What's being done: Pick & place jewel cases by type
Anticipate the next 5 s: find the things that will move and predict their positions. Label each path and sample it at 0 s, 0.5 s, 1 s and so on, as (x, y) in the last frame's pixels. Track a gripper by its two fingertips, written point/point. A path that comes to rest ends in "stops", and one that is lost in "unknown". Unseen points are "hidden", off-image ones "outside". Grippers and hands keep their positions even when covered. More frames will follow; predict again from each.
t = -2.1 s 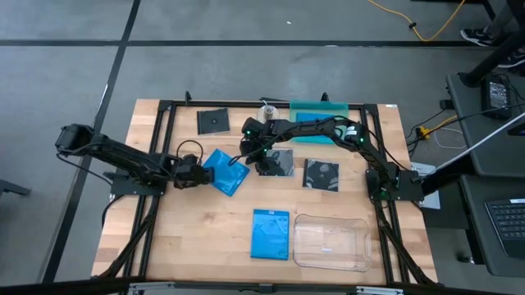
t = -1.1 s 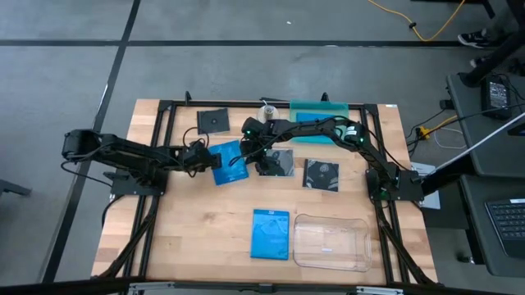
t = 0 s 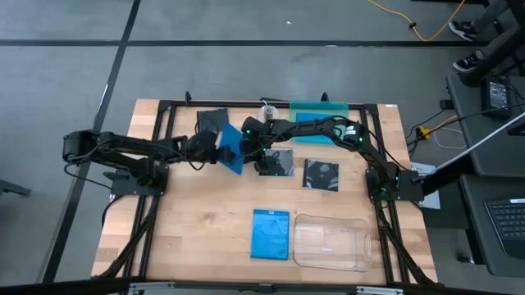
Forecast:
blue Blu-ray case: (230, 149) (229, 149) (229, 138) (231, 108) (235, 86) (225, 90) (216, 99) (222, 107) (232, 105) (230, 106) (236, 116)
robot's left gripper: (229, 156)/(236, 155) (226, 159)/(230, 159) (226, 150)/(226, 150) (225, 121)/(225, 122) (225, 96)/(226, 97) (215, 89)/(215, 91) (205, 91)/(206, 93) (204, 96)/(204, 97) (223, 111)/(222, 113) (212, 118)/(211, 118) (219, 123)/(219, 124)
robot's right gripper: (245, 162)/(245, 161) (246, 162)/(246, 162) (247, 149)/(247, 149) (267, 106)/(267, 106) (288, 89)/(288, 88) (282, 95)/(282, 95) (281, 97)/(281, 96) (281, 97)/(281, 96) (282, 98)/(282, 97) (286, 104)/(286, 103) (290, 101)/(290, 92)

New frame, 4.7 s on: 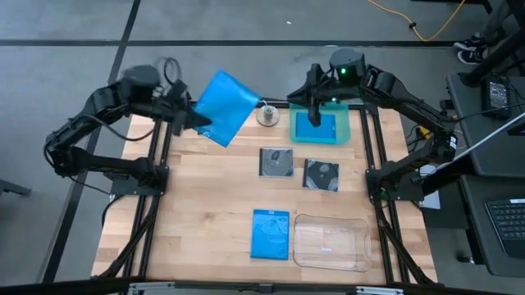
blue Blu-ray case: (225, 108) (242, 121) (253, 126) (251, 118) (252, 119) (265, 115) (305, 110) (314, 109) (317, 112) (317, 118) (316, 124)
robot's left gripper: (211, 123)/(211, 123) (231, 132)/(231, 133) (239, 132)/(239, 133) (239, 125)/(240, 126) (238, 127)/(239, 128) (229, 115)/(230, 120) (208, 102)/(211, 108) (207, 107)/(210, 113) (208, 103)/(211, 108) stops
robot's right gripper: (287, 100)/(288, 97) (288, 100)/(289, 89) (276, 109)/(275, 101) (263, 121)/(261, 114) (260, 116)/(260, 116) (270, 111)/(270, 111) (316, 103)/(316, 103) (323, 99)/(323, 99) (321, 111)/(322, 111) (319, 113)/(323, 114) (340, 97)/(347, 95)

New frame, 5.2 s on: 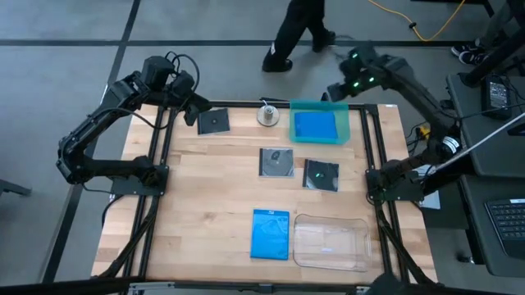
black CD jewel case: (276, 162) (276, 162) (276, 162) (276, 162) (271, 162) (265, 161) (262, 160) (262, 160) (262, 159) (263, 157) (266, 155)
robot's left gripper: (208, 102)/(211, 108) (218, 125)/(221, 128) (226, 133)/(229, 136) (223, 134)/(226, 137) (223, 148)/(227, 149) (226, 151)/(232, 151) (241, 160)/(247, 160) (246, 160)/(252, 161) (249, 155)/(255, 155) (250, 152)/(255, 153) (254, 149)/(258, 149)
robot's right gripper: (328, 97)/(335, 94) (300, 150)/(301, 148) (297, 162)/(297, 162) (296, 167)/(296, 167) (288, 167)/(288, 167) (282, 166)/(282, 166) stops

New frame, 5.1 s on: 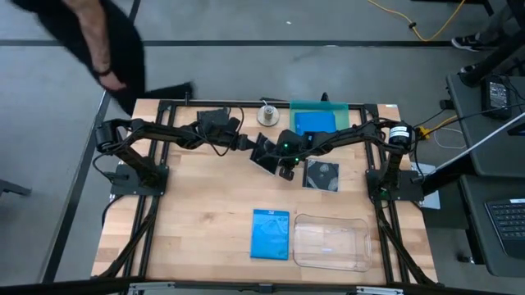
black CD jewel case: (267, 154) (269, 154) (269, 154) (270, 155) (268, 154) (268, 156) (264, 156) (263, 155) (263, 154) (256, 153) (251, 152)
robot's left gripper: (255, 148)/(259, 149) (258, 149)/(262, 150) (257, 149)/(262, 150) (258, 152)/(263, 154) (256, 153)/(260, 154) (258, 152)/(262, 155) (250, 154)/(255, 158) (243, 163)/(249, 167) (245, 158)/(251, 163) (258, 147)/(265, 153) (238, 156)/(245, 160)

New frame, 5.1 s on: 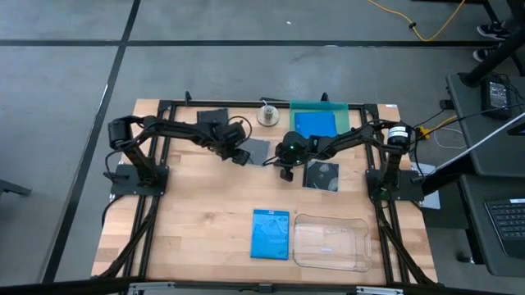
black CD jewel case: (251, 152) (250, 149) (249, 149) (250, 150) (253, 148) (256, 147) (256, 147) (257, 143) (258, 139) stops
robot's left gripper: (234, 157)/(242, 160) (232, 148)/(240, 151) (227, 140)/(235, 143) (234, 147)/(242, 149) (241, 149)/(248, 151) (242, 142)/(249, 144) (253, 142)/(259, 142) (254, 155)/(261, 156) (252, 152)/(256, 153) (256, 148)/(257, 149) (254, 148)/(256, 149)

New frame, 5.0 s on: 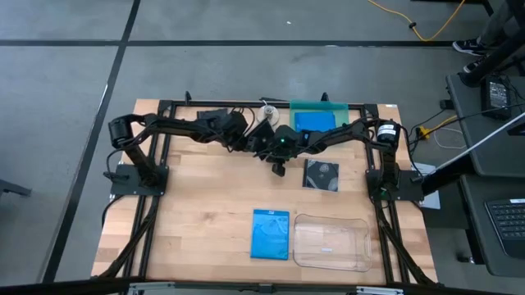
black CD jewel case: (261, 138) (246, 127) (239, 109) (232, 103) (221, 103) (215, 126) (227, 113) (241, 89) (245, 88) (257, 101) (270, 111)
robot's left gripper: (254, 148)/(256, 149) (238, 139)/(239, 139) (228, 122)/(229, 123) (227, 104)/(228, 106) (213, 96)/(213, 98) (204, 110)/(205, 113) (219, 105)/(220, 107) (232, 104)/(232, 105) (232, 103)/(232, 103) (247, 115)/(248, 117) (259, 121)/(259, 123)
robot's right gripper: (270, 166)/(270, 166) (274, 162)/(274, 162) (281, 134)/(281, 134) (301, 102)/(301, 101) (301, 101)/(301, 101) (301, 102)/(301, 102) (301, 103)/(301, 103) (304, 112)/(304, 112) (307, 112)/(307, 112) (311, 100)/(312, 88) (292, 107)/(291, 95)

